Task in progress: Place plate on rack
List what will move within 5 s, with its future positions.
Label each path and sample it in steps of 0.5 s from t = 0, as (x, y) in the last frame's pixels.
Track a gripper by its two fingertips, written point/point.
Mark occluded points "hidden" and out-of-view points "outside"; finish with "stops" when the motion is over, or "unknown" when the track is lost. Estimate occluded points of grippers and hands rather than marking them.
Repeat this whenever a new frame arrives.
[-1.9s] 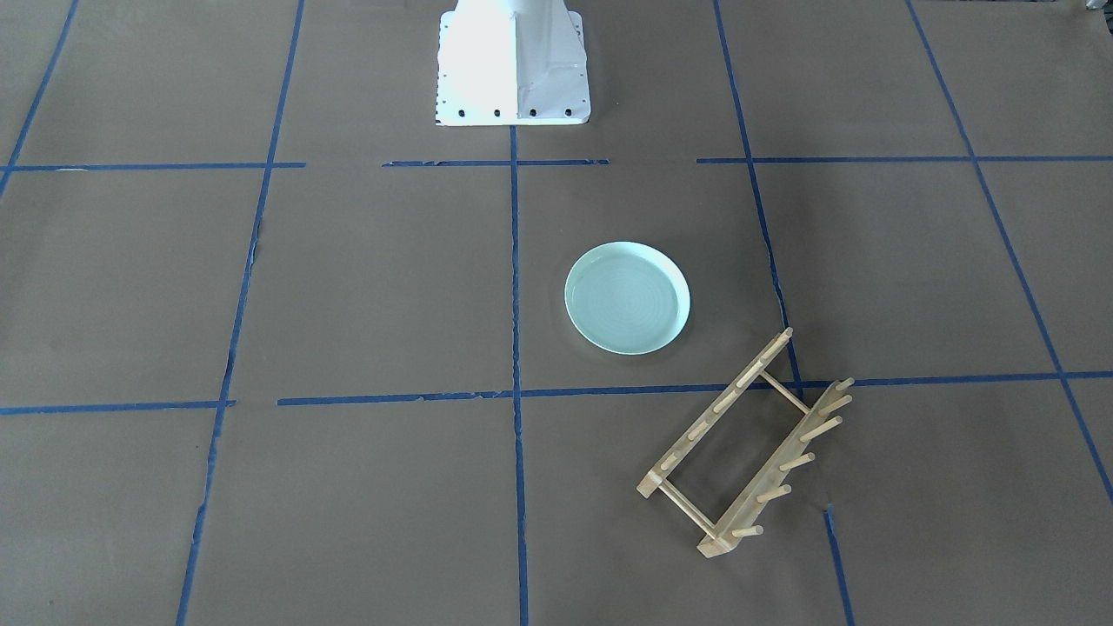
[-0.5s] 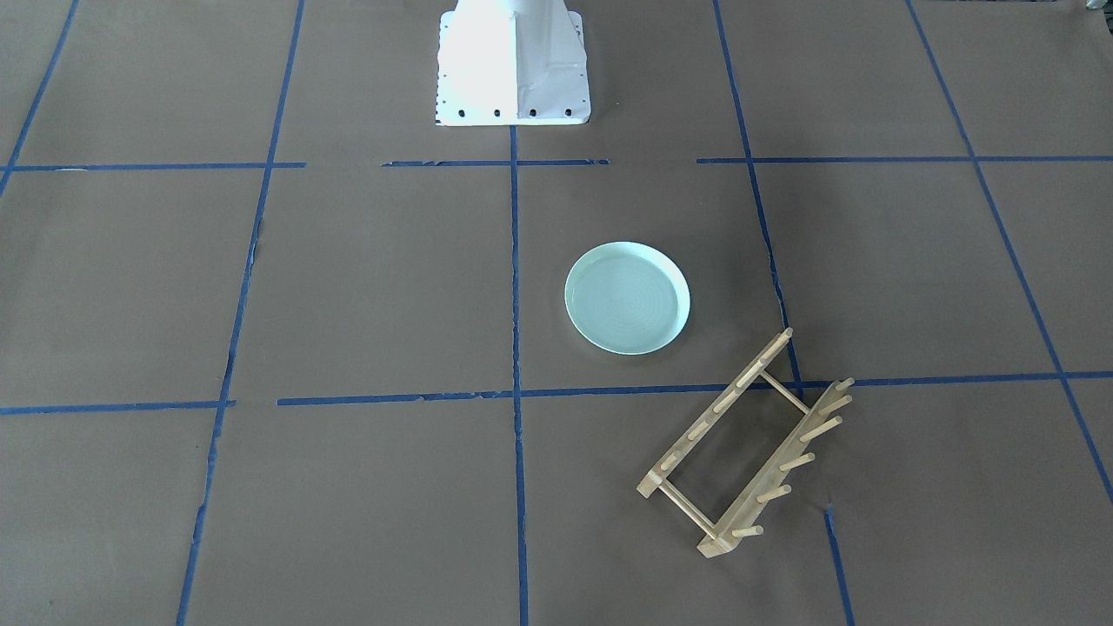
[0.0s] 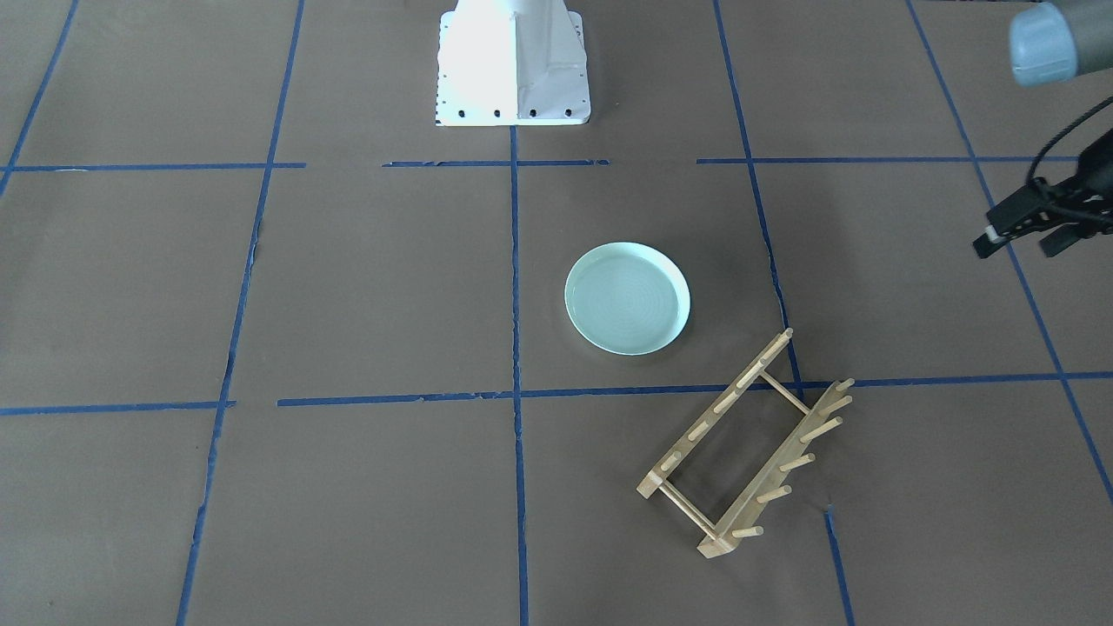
light blue plate: (628, 297) (628, 297) (628, 297) (628, 297) (628, 297) (628, 297) (624, 299) (607, 306) (591, 313) (646, 349) (739, 409)
robot's left gripper: (1036, 253)/(973, 253) (801, 259)/(738, 271) (650, 279)/(587, 288) (605, 297)/(551, 302) (595, 303)/(553, 305) (585, 302)/(554, 303) (576, 299)/(560, 300) (559, 303)/(557, 303) (533, 310)/(532, 310) (619, 319)/(618, 319) (751, 401)/(751, 401)

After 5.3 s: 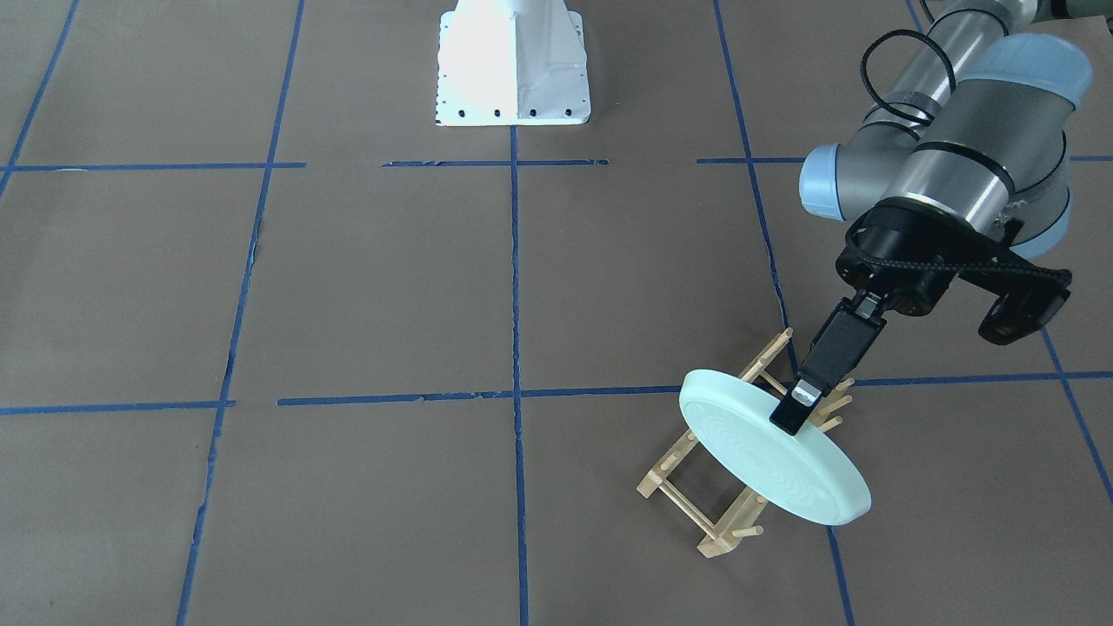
light blue plate: (774, 447) (771, 459) (767, 469) (751, 468) (734, 466) (732, 470) stops
robot's left gripper: (781, 429)/(781, 429) (784, 450)/(784, 450) (768, 459)/(768, 459) (742, 459)/(741, 460) (726, 458)/(725, 458) (722, 455)/(718, 456) (777, 452)/(753, 451) (983, 415)/(936, 414) outside outside outside

